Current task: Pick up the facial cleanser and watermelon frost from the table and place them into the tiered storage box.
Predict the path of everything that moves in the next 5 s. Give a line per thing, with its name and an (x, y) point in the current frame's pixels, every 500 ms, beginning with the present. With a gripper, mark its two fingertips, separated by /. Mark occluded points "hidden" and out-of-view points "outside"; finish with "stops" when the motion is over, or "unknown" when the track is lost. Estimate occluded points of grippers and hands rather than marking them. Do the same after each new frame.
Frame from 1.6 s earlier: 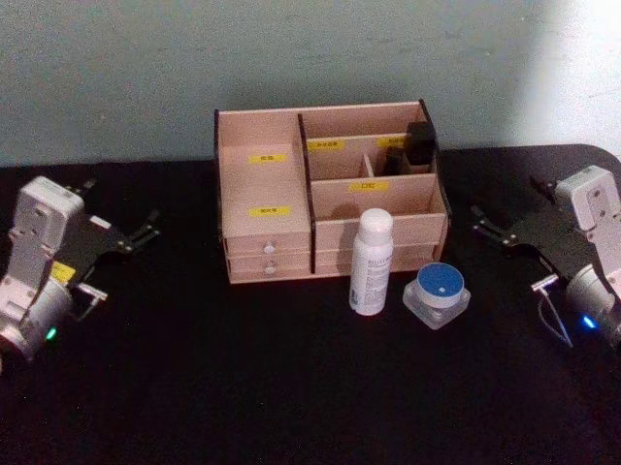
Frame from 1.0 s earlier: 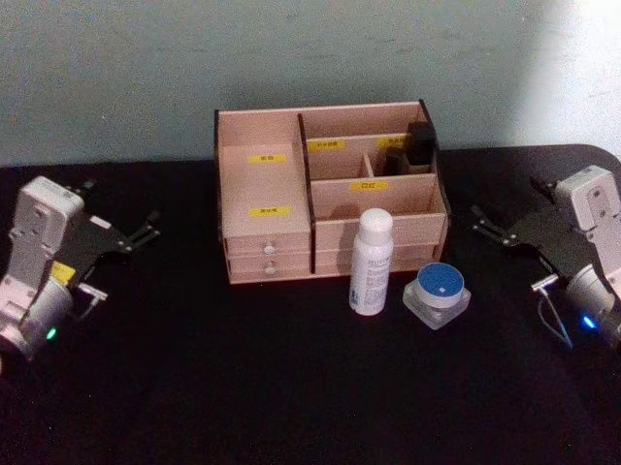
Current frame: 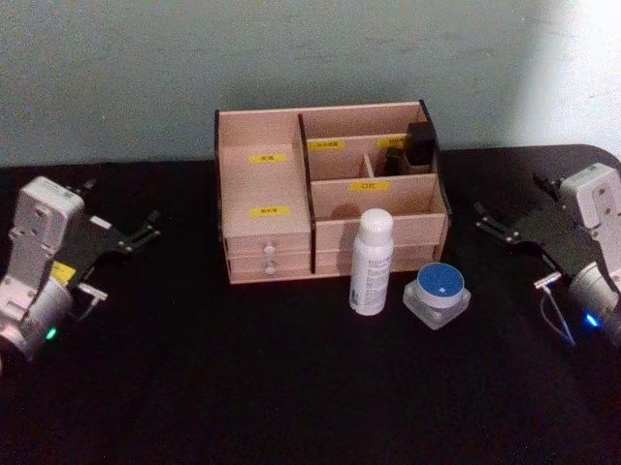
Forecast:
robot's right gripper: (480, 206)/(537, 175) (496, 205)/(556, 175) (474, 227)/(532, 190) (418, 258)/(468, 216) (391, 273)/(437, 233) (373, 274)/(418, 235) (362, 270)/(405, 232) (349, 272)/(391, 234) (347, 271)/(389, 235) (348, 270)/(389, 234) (351, 267)/(385, 237)

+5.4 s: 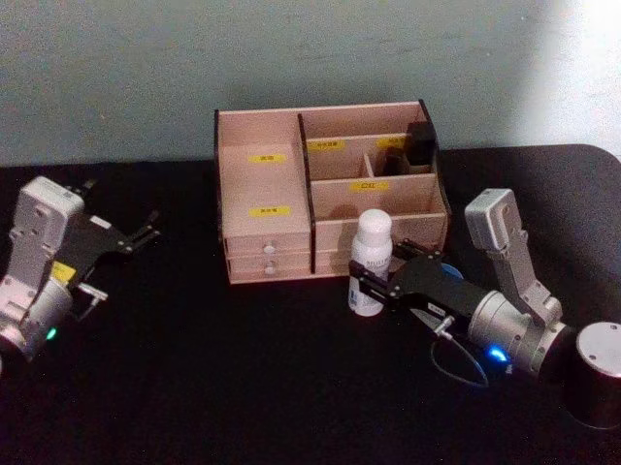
white spray bottle: (371, 264) (369, 265) (365, 260) (371, 202) (385, 140) (373, 120) (362, 115) (351, 120) (349, 128) (349, 136) (350, 141)
robot's right gripper: (355, 262)/(380, 241) (355, 262)/(380, 241) (350, 259)/(374, 236) (355, 201)/(382, 179) (370, 139)/(399, 120) (362, 112)/(391, 95) (344, 110)/(372, 93) (335, 117)/(362, 100) (333, 125)/(360, 109) (335, 131)/(362, 117) (335, 136)/(362, 122)

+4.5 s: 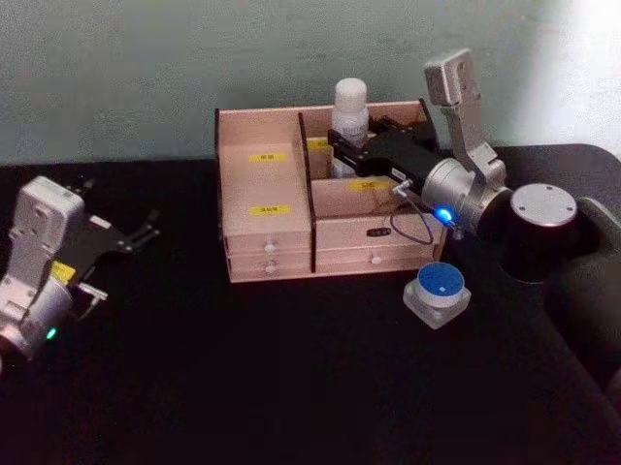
white spray bottle: (349, 136) (350, 141) (351, 146) stops
robot's right gripper: (335, 131)/(362, 117) (335, 136)/(362, 122) (337, 144)/(364, 131) (338, 145)/(364, 131) (331, 148)/(371, 128) (329, 150)/(374, 127) (335, 127)/(382, 102) (371, 117)/(421, 90) (414, 180)/(463, 148) (444, 249)/(491, 215) (440, 283)/(484, 250)

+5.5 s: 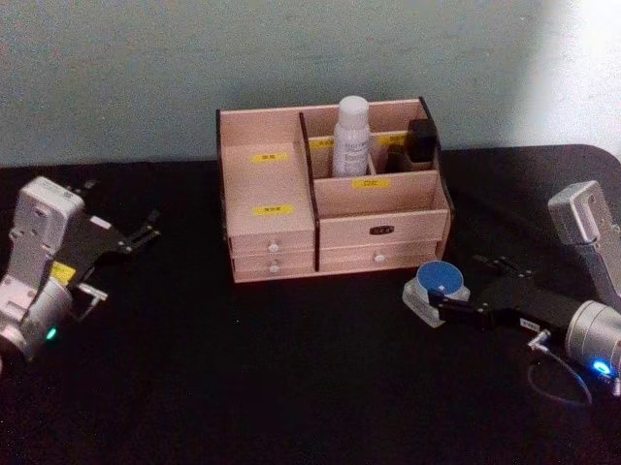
clear jar with blue lid: (437, 294) (437, 294) (437, 294) (437, 294) (437, 294) (437, 294) (437, 293) (437, 293) (436, 292) (435, 292) (418, 276)
robot's right gripper: (433, 293)/(477, 260) (430, 293)/(473, 260) (425, 296)/(468, 264) (425, 296)/(468, 266) (426, 296)/(468, 265) (424, 297)/(466, 267) (424, 297)/(466, 267) (426, 295)/(463, 268) (429, 292)/(459, 271) (429, 292)/(459, 271) (415, 279)/(443, 255)

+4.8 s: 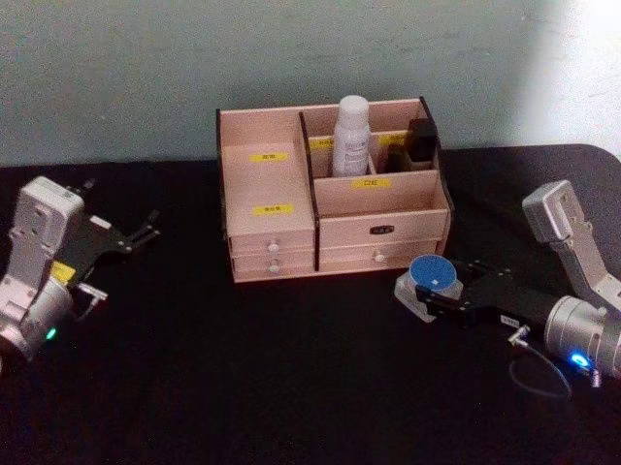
clear jar with blue lid: (429, 288) (401, 258) (359, 224) (323, 206) (297, 196) (282, 187) (273, 180) stops
robot's right gripper: (422, 287)/(451, 264) (395, 258)/(424, 233) (355, 222)/(383, 194) (316, 208)/(343, 179) (290, 195)/(316, 167) (274, 186)/(300, 159) (266, 178)/(292, 153) (261, 176)/(287, 152) (262, 176)/(289, 153) stops

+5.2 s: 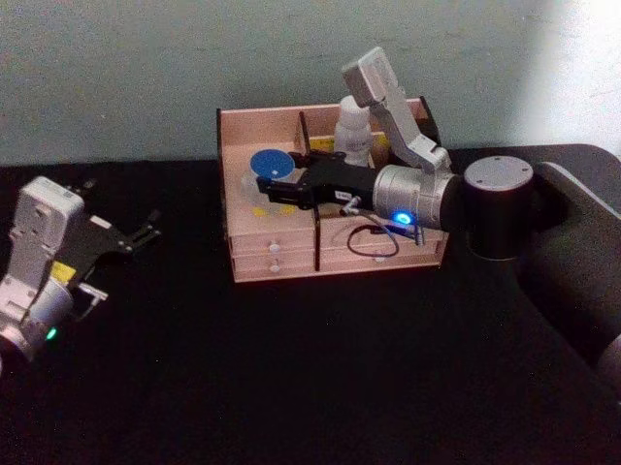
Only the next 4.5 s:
robot's right gripper: (263, 180)/(290, 157) (259, 185)/(296, 154) (269, 171)/(308, 137) (350, 192)/(389, 158) (477, 158)/(532, 138) (514, 191)/(576, 177) (514, 203)/(576, 190) stops

